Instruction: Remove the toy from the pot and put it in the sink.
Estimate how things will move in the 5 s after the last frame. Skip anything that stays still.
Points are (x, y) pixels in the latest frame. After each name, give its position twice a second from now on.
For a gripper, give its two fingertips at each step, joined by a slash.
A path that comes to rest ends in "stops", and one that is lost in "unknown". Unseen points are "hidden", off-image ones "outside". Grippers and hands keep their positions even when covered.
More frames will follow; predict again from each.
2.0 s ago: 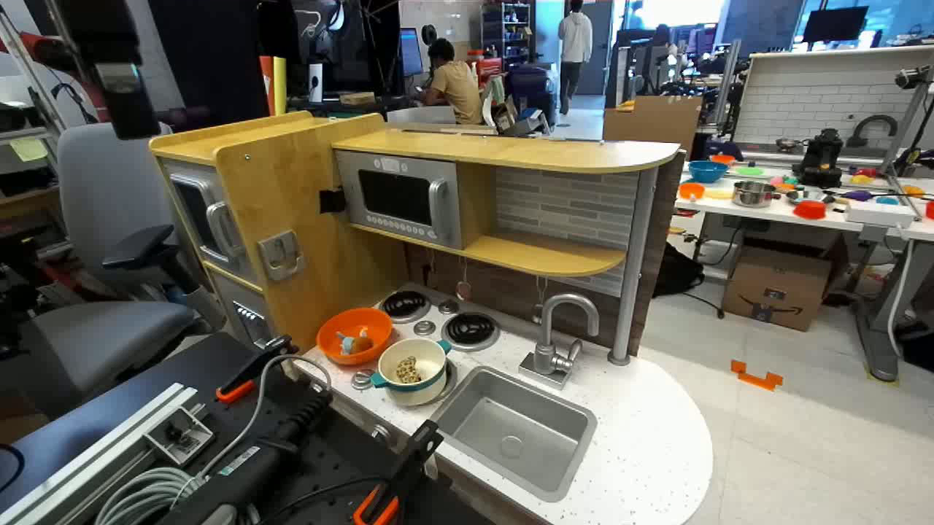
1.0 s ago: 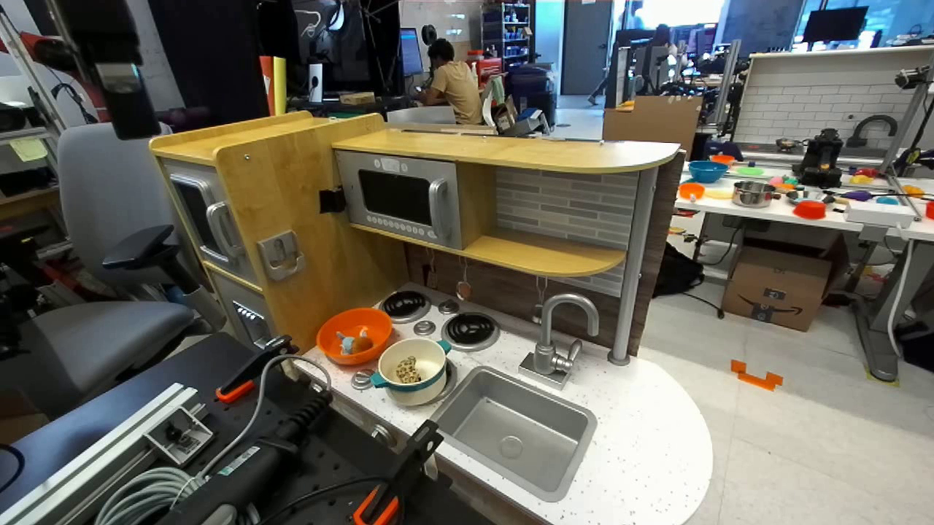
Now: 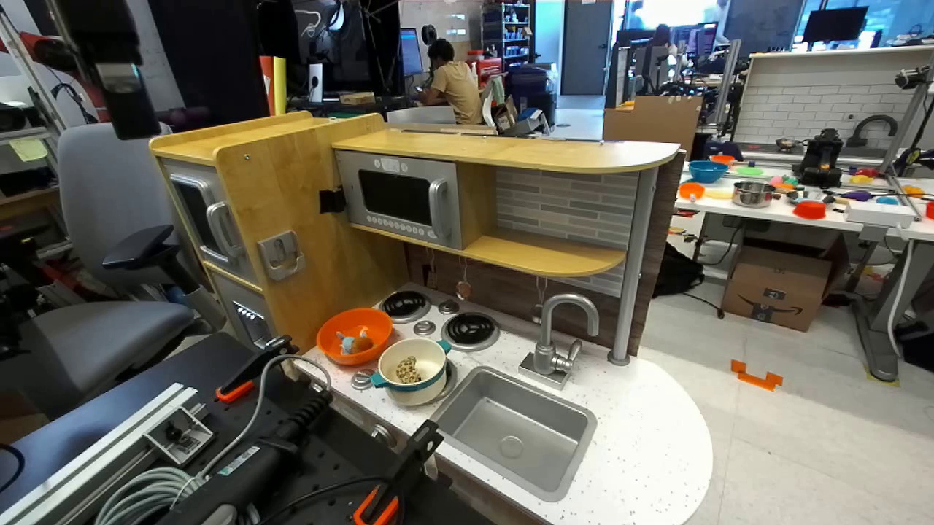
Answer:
gripper: (140, 138)/(137, 139) (140, 138)/(137, 139) (151, 151)/(147, 149) (238, 178)/(217, 168) (339, 199)/(306, 181) (375, 282)/(340, 256) (381, 350)/(346, 322) (406, 364)/(369, 341) (418, 368)/(382, 350) (424, 370)/(390, 353) (423, 375)/(388, 359)

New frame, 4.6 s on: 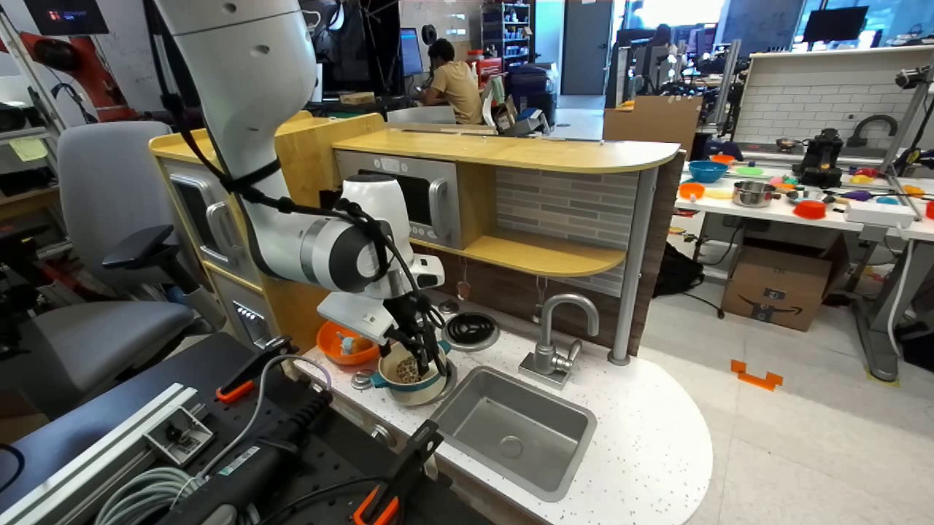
leopard-print plush toy: (409, 370) (408, 371) (407, 372) (409, 370) (412, 360) (413, 362) (457, 389) (481, 422) (490, 429) (498, 433) (509, 438)
gripper: (424, 371)/(390, 354) (423, 376)/(389, 360) (421, 379)/(399, 369) (418, 372)/(412, 368) (418, 353)/(414, 351) (418, 354)/(413, 351) (464, 383)/(459, 378) (486, 426)/(481, 422) (498, 421)/(493, 417) (503, 419)/(488, 408) (515, 418)/(480, 394)

